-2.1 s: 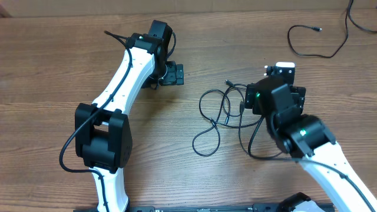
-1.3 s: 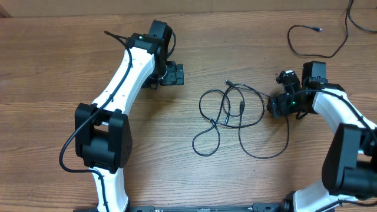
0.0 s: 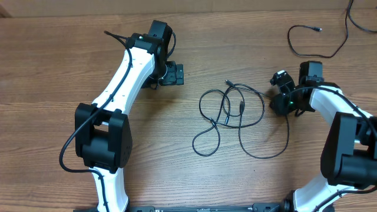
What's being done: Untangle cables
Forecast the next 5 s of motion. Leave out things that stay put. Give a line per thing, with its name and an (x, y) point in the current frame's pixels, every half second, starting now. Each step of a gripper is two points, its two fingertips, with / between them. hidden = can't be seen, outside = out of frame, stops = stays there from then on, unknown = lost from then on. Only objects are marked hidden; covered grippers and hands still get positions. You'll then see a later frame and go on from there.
long black USB cable: (258, 120) (258, 120) (253, 120) (283, 48) (271, 56) (269, 58) (267, 61) (265, 62) stops
looped black cable with silver plugs: (225, 117) (225, 117) (225, 117) (248, 92) (245, 92) (245, 93) stops
robot's left gripper: (151, 85)/(178, 82) (151, 85)/(178, 82) (151, 85)/(178, 82) (151, 85)/(178, 82) (151, 85)/(178, 82) (153, 82)/(180, 79) (206, 60)/(229, 71) (211, 62)/(232, 72) (164, 59)/(190, 57) (202, 60)/(220, 72) (216, 48)/(232, 66)
robot's right gripper: (271, 105)/(281, 100) (268, 100)/(270, 99) (274, 105)/(274, 105) (288, 18)/(288, 18) (276, 17)/(277, 17) (273, 21)/(273, 21) (270, 25)/(270, 25) stops

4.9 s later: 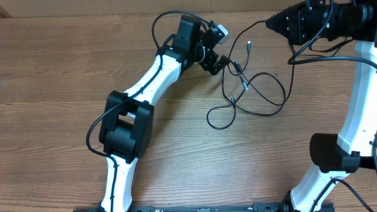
long black USB cable: (264, 62) (264, 62) (263, 63) (265, 59) (290, 61) (316, 60) (331, 60) (333, 65) (334, 72) (336, 79) (338, 86)
robot's left gripper: (214, 44)/(229, 63) (218, 52)/(233, 71) (227, 44)/(245, 61) (219, 58)/(238, 74) (209, 73)/(228, 87) stops
robot's right gripper: (269, 25)/(269, 25) (270, 25)/(270, 25) (267, 25)/(267, 25) (274, 19)/(274, 19) (306, 16)/(306, 16) (373, 7)/(374, 7) outside (373, 19)/(373, 19) outside outside (353, 62)/outside

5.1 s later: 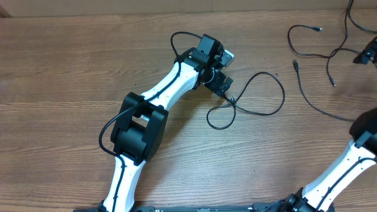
long black USB cable: (339, 87) (340, 87) (340, 87) (340, 87) (340, 87) (340, 86) (340, 83) (339, 71) (338, 59) (338, 55) (338, 56)
robot's right gripper: (357, 61)/outside (364, 58)/outside (362, 63)/outside (331, 99)/(358, 114) (322, 119)/(348, 134) (323, 119)/(348, 133) (329, 110)/(356, 123) (335, 92)/(359, 104) (341, 77)/(366, 89) (342, 76)/(367, 87) (346, 64)/(372, 76)

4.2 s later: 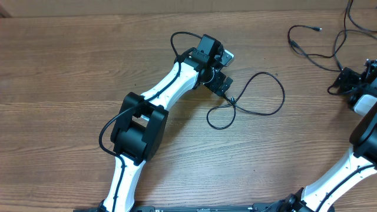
robot's left gripper: (207, 73)/(226, 87) (207, 73)/(226, 87) (206, 74)/(225, 88) (176, 65)/(197, 69) (169, 66)/(191, 69) (165, 65)/(188, 69) stops
robot's right gripper: (343, 75)/(367, 87) (339, 82)/(364, 94) (327, 62)/(353, 73) (266, 72)/(293, 72) (259, 99)/(284, 98) (258, 90)/(283, 89) (266, 92)/(292, 89) (268, 98)/(286, 97) (271, 97)/(279, 96) (273, 95)/(273, 95) (277, 105)/(277, 105)

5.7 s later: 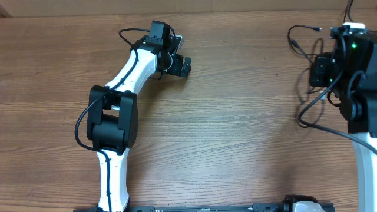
looped black cable with silver plugs: (312, 85) (287, 112) (287, 112) (287, 112) (287, 113) (287, 117) (297, 120) (311, 124) (318, 124) stops
robot's right gripper: (323, 59)/(323, 59) (346, 60)/(346, 60) (314, 68)/(315, 68) (276, 86)/(277, 86) (268, 103)/(268, 103) (274, 108)/(274, 108) (287, 115)/(287, 115) (321, 119)/(321, 119) (341, 114)/(341, 114) (345, 100)/(345, 100) (291, 78)/(291, 78)

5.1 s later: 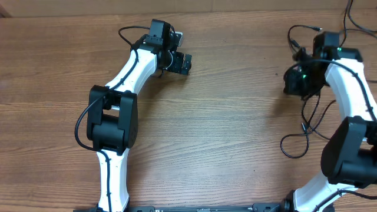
looped black cable with silver plugs: (319, 124) (319, 124) (321, 124) (331, 125) (352, 127) (358, 130) stops
robot's right gripper: (286, 92)/(286, 92) (287, 124)/(287, 124) (305, 128)/(305, 128) (322, 127)/(322, 127) (356, 130)/(356, 130) (373, 133)/(373, 133) (361, 89)/(361, 89) (280, 51)/(306, 58) (254, 54)/(282, 57) stops

